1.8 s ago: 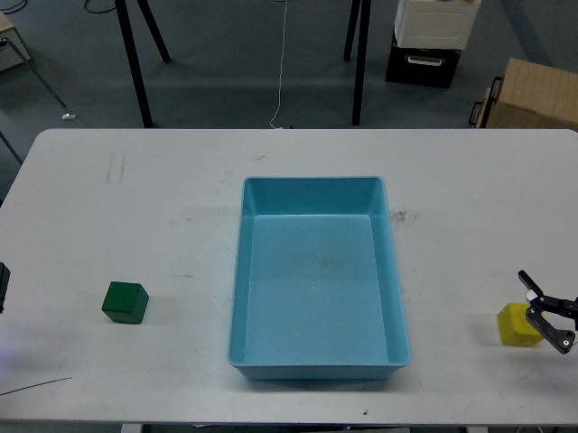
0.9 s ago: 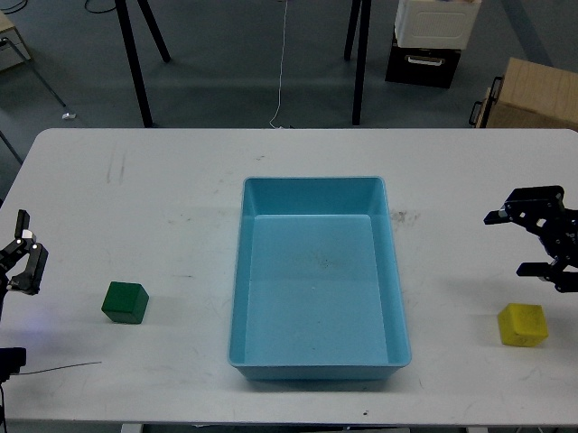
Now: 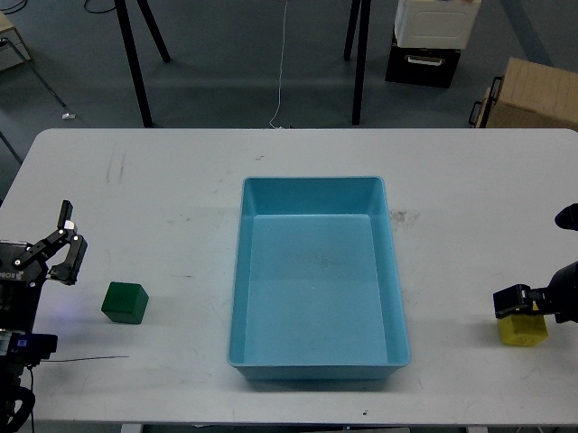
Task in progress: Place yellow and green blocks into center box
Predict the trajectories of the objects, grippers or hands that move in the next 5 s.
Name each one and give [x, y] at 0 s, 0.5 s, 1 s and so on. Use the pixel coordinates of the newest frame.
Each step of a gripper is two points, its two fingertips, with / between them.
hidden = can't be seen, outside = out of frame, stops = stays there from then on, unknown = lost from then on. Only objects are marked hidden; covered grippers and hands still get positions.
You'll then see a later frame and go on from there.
yellow block: [523, 325] [513, 321] [417, 248] [337, 256] [306, 284] stops
left gripper: [67, 202]/[0, 194] [72, 206]/[0, 198] [73, 207]/[0, 199] [76, 208]/[2, 201] [77, 204]/[2, 195] [72, 191]/[1, 180] [69, 181]/[1, 168] [80, 177]/[8, 162] [91, 172]/[15, 155] [72, 175]/[3, 152] outside
right gripper: [498, 309]/[498, 294] [489, 319]/[489, 303] [396, 248]/[397, 231] [315, 262]/[311, 246] [326, 226]/[323, 212] [464, 72]/[465, 62] outside outside outside [569, 226]/[576, 220] [572, 229]/[576, 223]

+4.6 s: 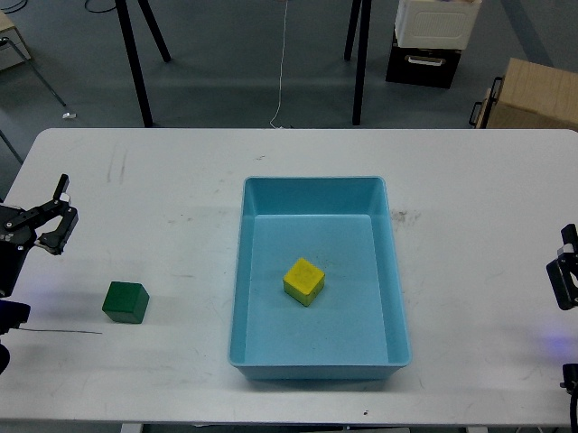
green block: [126, 302] [126, 302] [126, 302] [126, 302] [126, 302] [126, 302] [126, 302] [119, 301] [192, 223] [306, 266] [311, 274]
left gripper: [65, 176]/[0, 153] outside outside [115, 152]/[126, 95] [154, 255]/[153, 237] [166, 281]/[162, 270] [159, 292]/[155, 279] [143, 302]/[144, 287] [213, 225]/[216, 212] [331, 277]/[338, 265] [354, 280]/[356, 267]
right gripper: [569, 226]/[576, 220] [573, 230]/[576, 224] outside outside [572, 216]/[576, 209] [569, 220]/[576, 212] [572, 222]/[576, 215] [574, 227]/[576, 220] [576, 236]/[576, 229] [576, 248]/[576, 241] [576, 259]/[576, 251]

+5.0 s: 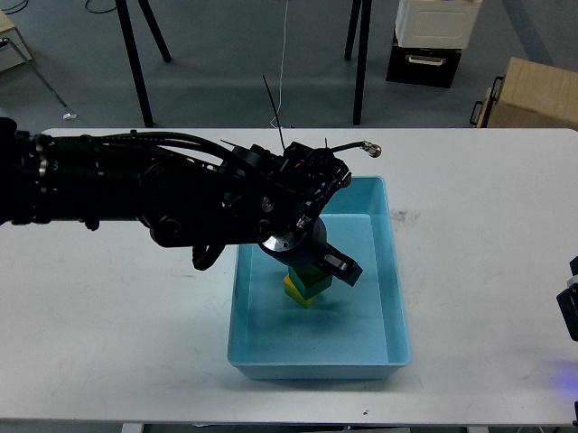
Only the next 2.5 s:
left gripper: [354, 280]/[357, 267] [393, 217]/[394, 201] [387, 160]/[382, 143] [287, 82]/[326, 39] [170, 159]/[174, 131] [53, 235]/[22, 223]
right gripper: [576, 259]/[576, 252] [574, 259]/[576, 252] [573, 257]/[576, 250] [570, 253]/[576, 246] [552, 247]/[576, 239] [535, 240]/[576, 233]

